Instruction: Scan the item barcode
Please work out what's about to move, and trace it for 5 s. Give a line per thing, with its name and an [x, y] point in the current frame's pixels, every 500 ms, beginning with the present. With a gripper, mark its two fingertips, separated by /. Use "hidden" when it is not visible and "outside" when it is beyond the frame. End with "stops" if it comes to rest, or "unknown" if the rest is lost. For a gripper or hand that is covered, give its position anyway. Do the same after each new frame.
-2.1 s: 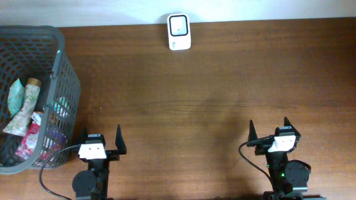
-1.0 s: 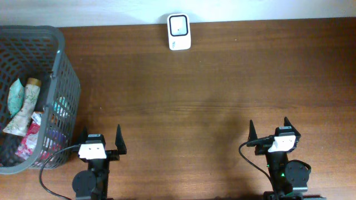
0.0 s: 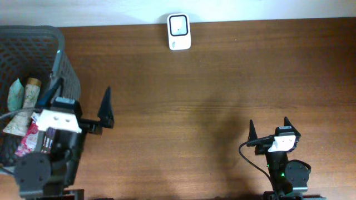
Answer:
red and purple packet: [40, 140] [40, 140] [40, 140] [33, 126] [21, 107] [27, 48] [90, 19] [166, 59] [175, 90] [173, 96] [173, 96]
small orange tissue pack: [43, 118] [43, 118] [43, 118] [33, 100] [17, 75] hidden hidden [182, 43] [197, 79] [194, 90] [197, 90]
robot's left gripper: [65, 79]/[107, 86] outside/[36, 30] [8, 122]/[32, 98] [48, 147]/[60, 135] [25, 96]/[25, 96] outside outside [176, 59]/[177, 59] [182, 90]/[182, 90] [175, 93]/[187, 95] [172, 73]/[198, 78]

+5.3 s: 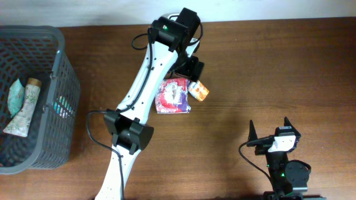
white tube with gold cap: [23, 109] [23, 109] [23, 109] [23, 109] [23, 109] [23, 109] [25, 109] [29, 109] [39, 75] [77, 51] [151, 77]
robot's left gripper: [172, 72]/[197, 79] [159, 57]/[182, 65] [188, 62]/[188, 62] [192, 85]/[192, 85] [157, 38]/[186, 42] [12, 53]/[46, 36] [19, 100]/[45, 99] [33, 110]/[48, 111] [15, 81]/[16, 80] [110, 48]/[111, 48] [151, 78]/[152, 79]

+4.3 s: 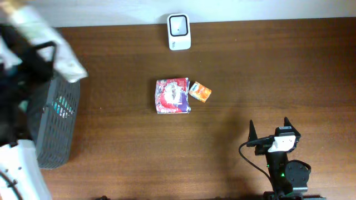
white tube with gold cap: [47, 41] [121, 67] [149, 91] [147, 99] stops
robot's left gripper: [46, 48]/[47, 47] [162, 67]/[163, 67] [147, 98]/[148, 98] [86, 20]/[124, 15] outside outside/[8, 67] [2, 101]/[29, 92] [13, 96]/[37, 93] [16, 95]/[38, 94] [17, 102]/[35, 103] [20, 106]/[33, 105]

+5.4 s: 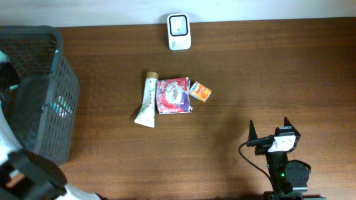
mint green wipes pouch: [6, 69] [125, 59] [212, 77] [223, 88] stops
small teal tissue pack: [62, 107] [62, 107] [62, 107] [62, 107] [62, 107] [62, 107] [62, 107] [44, 97] [53, 22] [179, 51] [197, 70]
robot's left gripper: [10, 78]/[14, 76] [96, 25]/[98, 24] [213, 81]/[215, 81] [179, 40]/[206, 35] [9, 63]/[36, 42] [18, 111]/[40, 90] [43, 120]/[61, 102] [54, 106]/[54, 106] [41, 20]/[41, 20] [177, 42]/[177, 42] [206, 84]/[206, 84]

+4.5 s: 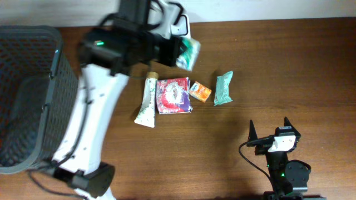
mint green wipes pouch: [223, 89] [223, 89] [223, 89] [228, 91] [234, 92] stops
small teal tissue pack: [188, 54] [198, 71] [200, 73] [208, 78] [216, 83] stops
robot's left gripper: [183, 48]/[183, 48] [206, 84]/[206, 84] [202, 67]/[202, 67] [213, 79]/[225, 78] [180, 61]/[206, 59] [120, 62]/[149, 56] [106, 62]/[136, 58] stops
robot's right gripper: [252, 121]/[282, 118] [252, 121]/[282, 118] [252, 121]/[282, 118] [252, 121]/[282, 118] [252, 121]/[282, 118] [252, 121]/[282, 118] [252, 121]/[282, 118] [234, 141]/[259, 117] [236, 75]/[262, 62] [211, 79]/[231, 86] [240, 78]/[263, 89]

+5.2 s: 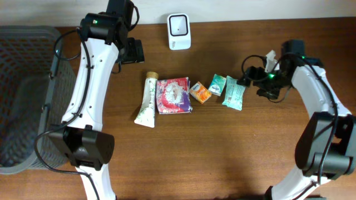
mint green wipes pouch: [235, 93] [235, 93] [256, 102] [270, 108] [254, 104] [235, 102] [230, 101] [230, 101] [230, 101] [231, 102] [238, 106]
robot's left gripper: [106, 62]/[135, 58] [106, 62]/[135, 58] [106, 62]/[135, 58] [106, 62]/[135, 58] [106, 62]/[135, 58] [106, 62]/[135, 58] [106, 62]/[135, 58] [87, 65]/[116, 56] [79, 67]/[107, 56] stops
robot's right gripper: [237, 82]/[256, 92] [234, 86]/[241, 91] [250, 89]/[250, 89] [258, 103]/[270, 106] [265, 86]/[284, 94] [235, 98]/[248, 104] [218, 90]/[241, 97] [215, 91]/[239, 96] [220, 89]/[239, 92] [233, 100]/[234, 100] [226, 97]/[226, 97]

